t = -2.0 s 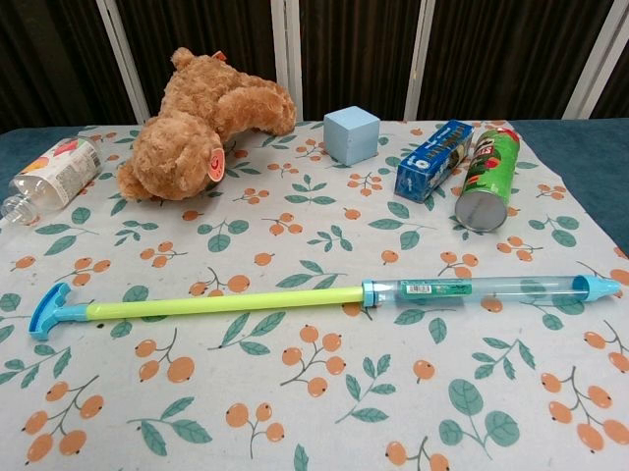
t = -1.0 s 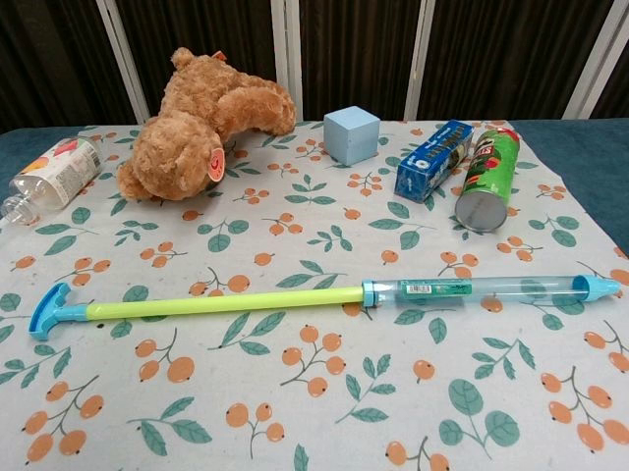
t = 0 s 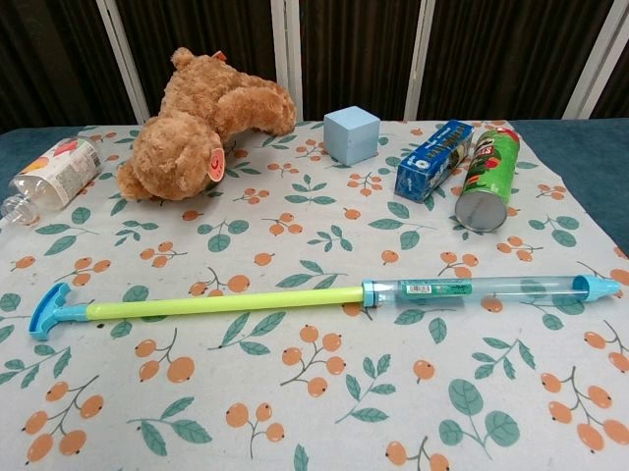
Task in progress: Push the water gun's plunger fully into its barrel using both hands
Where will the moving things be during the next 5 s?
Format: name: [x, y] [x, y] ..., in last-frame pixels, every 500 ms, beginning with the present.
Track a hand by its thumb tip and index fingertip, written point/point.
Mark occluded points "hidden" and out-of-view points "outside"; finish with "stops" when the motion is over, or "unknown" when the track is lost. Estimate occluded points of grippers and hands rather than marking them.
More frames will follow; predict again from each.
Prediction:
blue and green water gun: [325, 296] [325, 296] [325, 296] [325, 296] [325, 296] [325, 296] [330, 295] [340, 294] [342, 290] stops
left robot hand: outside [32, 312]/[58, 268] [55, 310]/[73, 275] [72, 319]/[85, 290] [74, 319]/[85, 295] [78, 325]/[87, 303] [83, 320]/[89, 302] [88, 307]/[95, 290] [88, 294]/[95, 277] [83, 286]/[91, 268] [83, 287]/[92, 270]
right robot hand: outside outside outside outside outside outside outside outside [588, 284]/[540, 181] [560, 312]/[521, 237] [600, 310]/[572, 268]

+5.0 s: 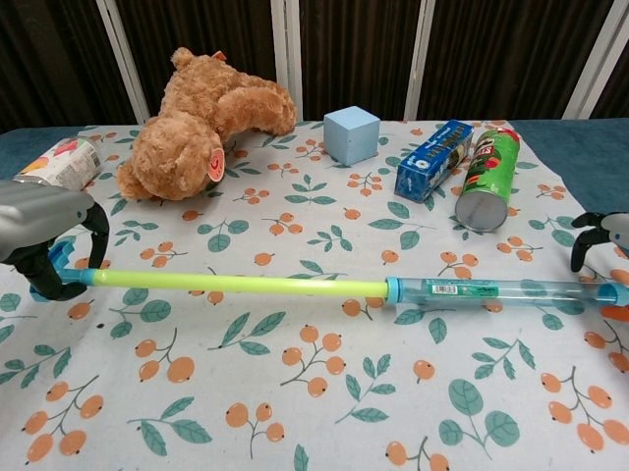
blue and green water gun: [341, 288] [337, 283] [336, 287] [336, 284] [339, 275] [342, 270] [337, 273] [342, 276] [350, 276] [356, 277] [367, 301]
left robot hand: [84, 287]/[92, 270] [80, 278]/[88, 260] [79, 282]/[88, 264] [82, 283]/[91, 264] [98, 281]/[107, 263] [121, 281]/[129, 262] [137, 281]/[145, 261] [163, 288]/[169, 269] [183, 290]/[189, 270] [201, 292]/[205, 271] [198, 308]/[208, 272]
right robot hand: [602, 310]/[575, 270] [612, 315]/[592, 281] [609, 317]/[594, 288] [603, 307]/[591, 284] [590, 292]/[576, 269] [566, 287]/[551, 263] [534, 294]/[518, 270] [517, 293]/[501, 268] [515, 292]/[500, 266] [508, 293]/[493, 267] [515, 300]/[494, 269]

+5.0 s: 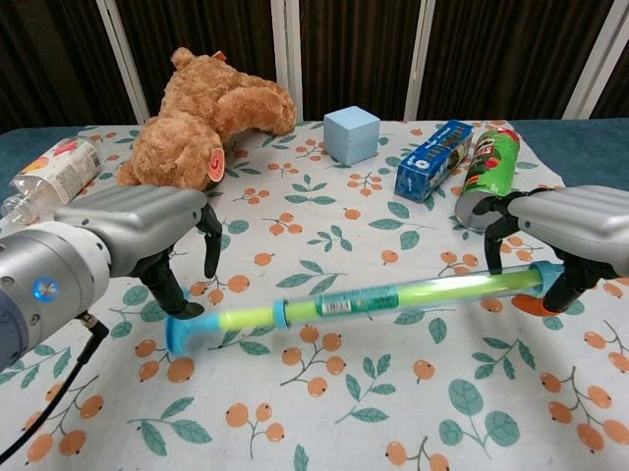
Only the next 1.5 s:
blue and green water gun: [369, 300] [346, 312] stops
left robot hand: [201, 309]/[209, 276] [155, 294]/[188, 218] outside outside
right robot hand: [514, 300]/[495, 274] [524, 289]/[477, 205] [611, 273]/[577, 175] outside

